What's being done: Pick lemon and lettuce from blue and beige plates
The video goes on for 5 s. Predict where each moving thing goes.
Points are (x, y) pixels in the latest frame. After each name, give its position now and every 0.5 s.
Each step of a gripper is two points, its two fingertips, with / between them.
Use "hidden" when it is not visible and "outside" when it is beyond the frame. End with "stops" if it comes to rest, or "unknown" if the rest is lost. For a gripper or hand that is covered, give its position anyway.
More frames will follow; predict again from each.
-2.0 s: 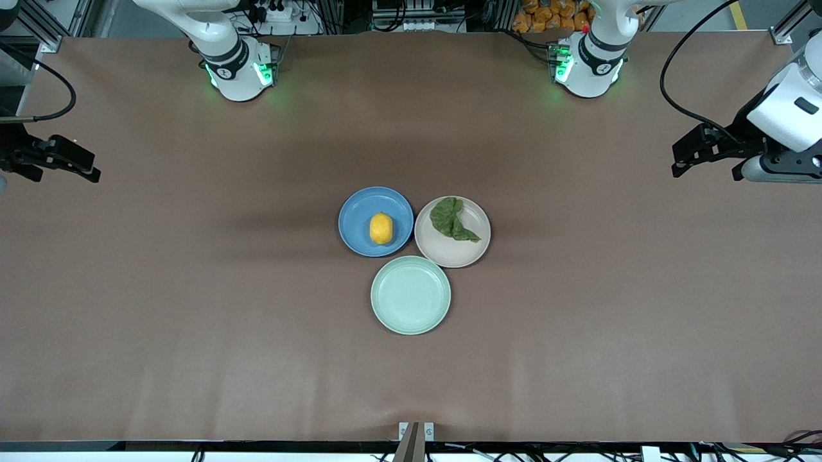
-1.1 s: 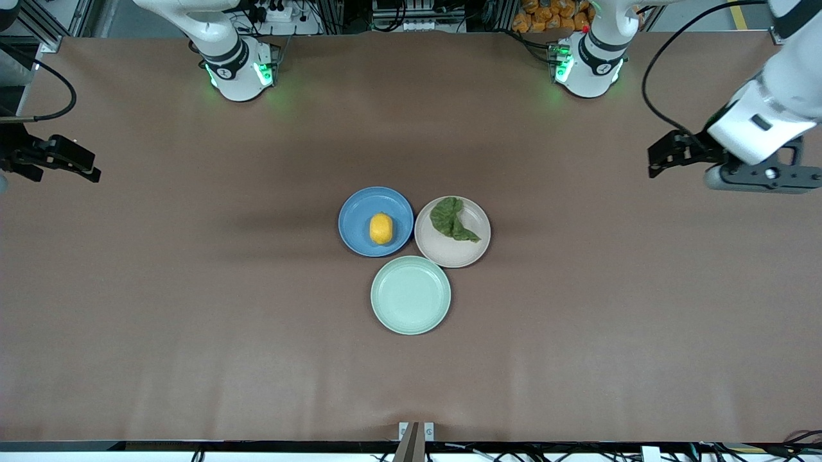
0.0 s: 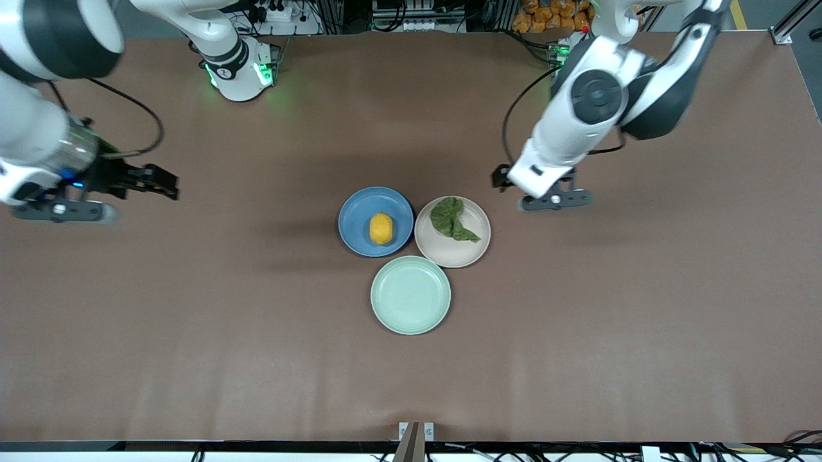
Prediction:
yellow lemon: (381, 230) (381, 230) (381, 230) (381, 230) (381, 230) (381, 230) (381, 230) (381, 230) (381, 230) (343, 240) (276, 250)
green lettuce leaf: (452, 219) (452, 219) (452, 219) (452, 219) (452, 219) (452, 220) (462, 234) (504, 251) (558, 260) (593, 263) (588, 264)
robot's left gripper: (503, 189)/(543, 185) (461, 197)/(497, 189) (447, 212)/(480, 204) (437, 219)/(467, 212) (438, 220)/(462, 214) (446, 222)/(454, 220) (458, 230)/(458, 229) (499, 243)/(499, 243) (559, 257)/(560, 257) (598, 261)/(599, 261) (596, 266)/(616, 263)
robot's right gripper: (127, 194)/(174, 195) (217, 210)/(260, 210) (300, 220)/(339, 222) (329, 226)/(365, 230) (345, 225)/(379, 233) (354, 227)/(387, 236) (363, 226)/(395, 235) (368, 225)/(395, 233) (373, 228)/(393, 233) (336, 234)/(358, 240) (267, 243)/(291, 247)

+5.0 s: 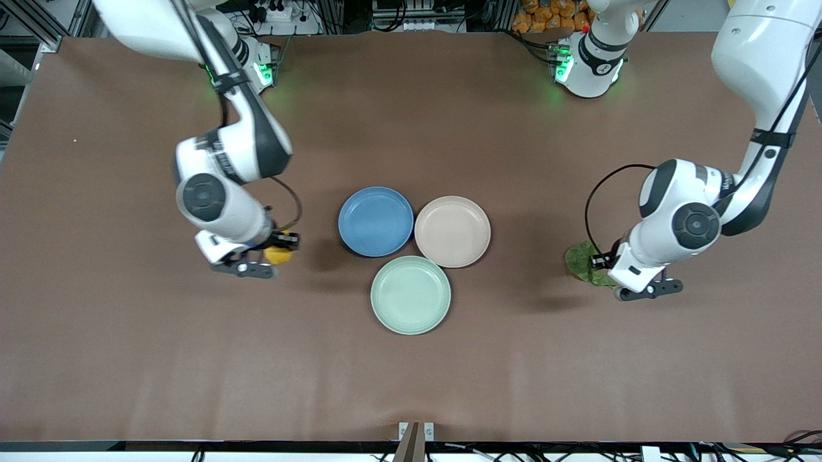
yellow lemon: (277, 250) (206, 262) (194, 273) (197, 275) stops
robot's left gripper: (596, 266)/(615, 263) (613, 253)/(658, 248) (642, 223)/(695, 216) (670, 201)/(725, 193) (690, 194)/(746, 185) (687, 192)/(743, 183) (673, 177)/(727, 172) (680, 159)/(737, 162) (682, 154)/(737, 157) stops
robot's right gripper: (269, 243)/(292, 247) (195, 258)/(218, 258) (182, 272)/(204, 270) (170, 270)/(203, 267) (162, 253)/(197, 249) (134, 219)/(172, 216) (88, 216)/(131, 214) (44, 203)/(94, 199) (13, 183)/(70, 178) (22, 176)/(79, 170) (22, 175)/(79, 170)

